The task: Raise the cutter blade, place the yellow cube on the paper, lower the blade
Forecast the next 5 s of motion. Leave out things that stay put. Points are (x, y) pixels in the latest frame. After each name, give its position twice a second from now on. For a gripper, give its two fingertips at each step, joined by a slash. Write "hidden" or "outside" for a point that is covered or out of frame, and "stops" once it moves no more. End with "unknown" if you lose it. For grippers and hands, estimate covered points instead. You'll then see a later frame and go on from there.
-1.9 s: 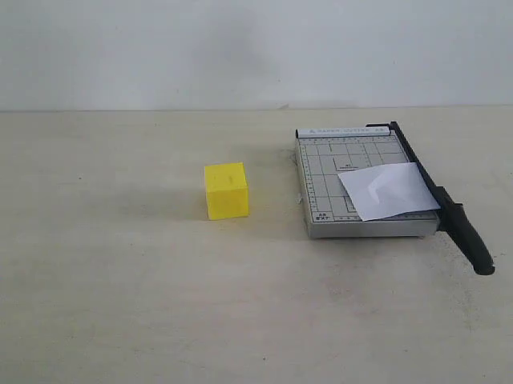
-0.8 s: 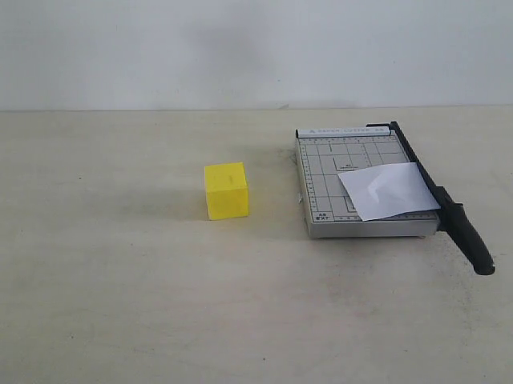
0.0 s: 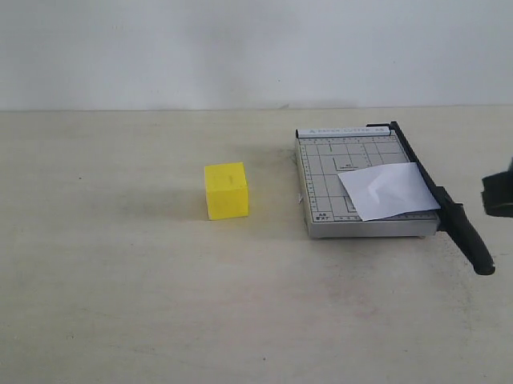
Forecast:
black cutter blade arm: (446, 203) (446, 203) (446, 203) (446, 203) (446, 203) (446, 203) (446, 203) (446, 199) (454, 159) (459, 123) (459, 108)
robot's right gripper: outside (466, 212)/outside (455, 219)/(511, 204) (466, 229)/outside (455, 226)/(509, 219) (460, 224)/(502, 218) (459, 239)/(498, 234) (472, 233)/(491, 231) (487, 163)/(508, 161) (491, 119)/outside (472, 60)/outside

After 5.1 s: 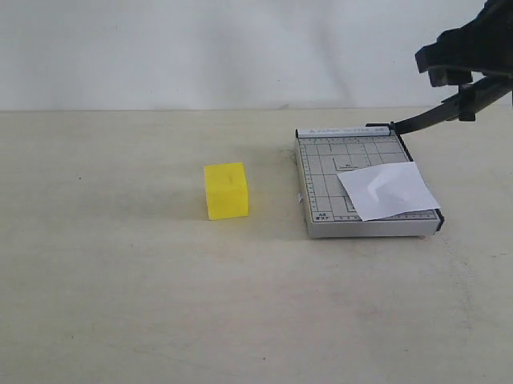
black cutter blade arm: (459, 105) (459, 117) stops
robot's right gripper: (472, 60)/outside (472, 110)/outside (503, 77)/outside outside outside outside outside outside outside outside outside

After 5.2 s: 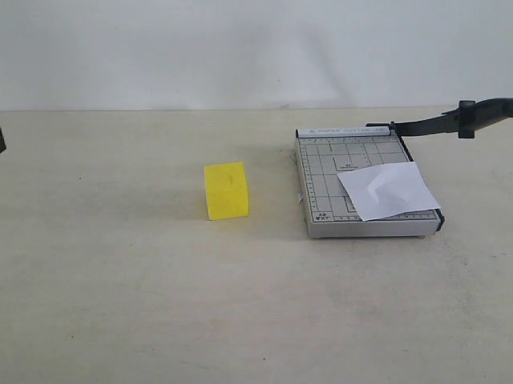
white paper sheet: (389, 190) (389, 190) (389, 190) (389, 190) (389, 190) (389, 190) (389, 190) (396, 190) (408, 189) (418, 189) (418, 190)
robot's left gripper: outside (113, 167)/(116, 170) (224, 175)/(226, 178) (306, 186)/(308, 188) (360, 168)/(362, 171) (381, 180)/(383, 183) (375, 186)/(376, 189) (385, 190)/(387, 192) (394, 191)/(396, 193) (402, 186)/(405, 190) (371, 113)/(399, 137)

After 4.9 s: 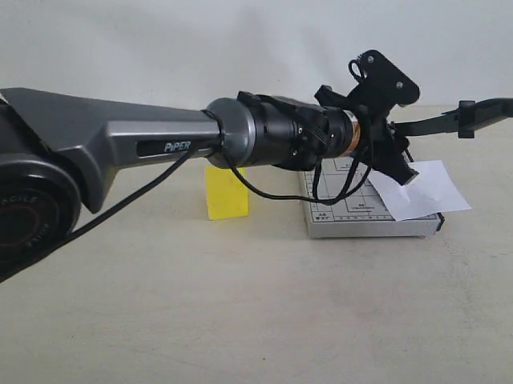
yellow cube: (226, 190) (226, 190) (226, 190) (226, 190) (226, 190) (226, 190) (226, 190) (226, 191) (241, 185) (321, 155) (369, 138)
robot's left gripper: (381, 121)/(407, 146) (276, 129)/(311, 142) (183, 145)/(233, 150) (172, 149)/(222, 164) (193, 154)/(249, 156) (203, 150)/(261, 151) (198, 167)/(267, 164) (198, 183)/(260, 177) (209, 186)/(250, 183) (310, 124)/(352, 139) (366, 112)/(405, 140)

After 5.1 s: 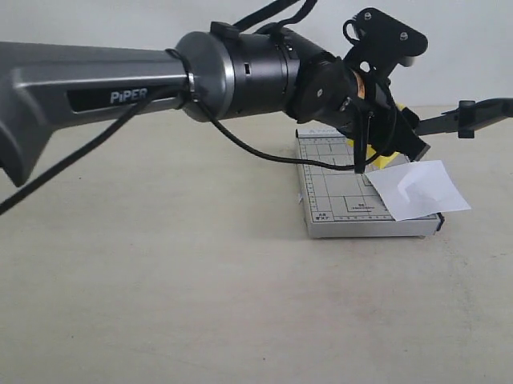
yellow cube: (377, 135) (392, 146) (391, 161) (391, 165) (391, 174) stops
robot's left gripper: (371, 109)/(410, 137) (385, 128)/(425, 151) (383, 139)/(422, 162) (383, 143)/(423, 166) (387, 139)/(432, 162) (403, 129)/(413, 134) (407, 101)/(410, 102) (392, 81)/(395, 82) (317, 46)/(321, 48) (80, 215)/(83, 218) (29, 327)/(32, 332)

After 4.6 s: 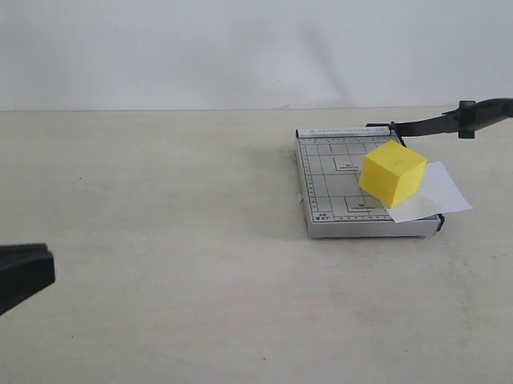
robot's left gripper: (46, 263)/(49, 267) (32, 319)/(34, 323) (5, 323)/(7, 329) outside outside outside outside outside outside outside outside

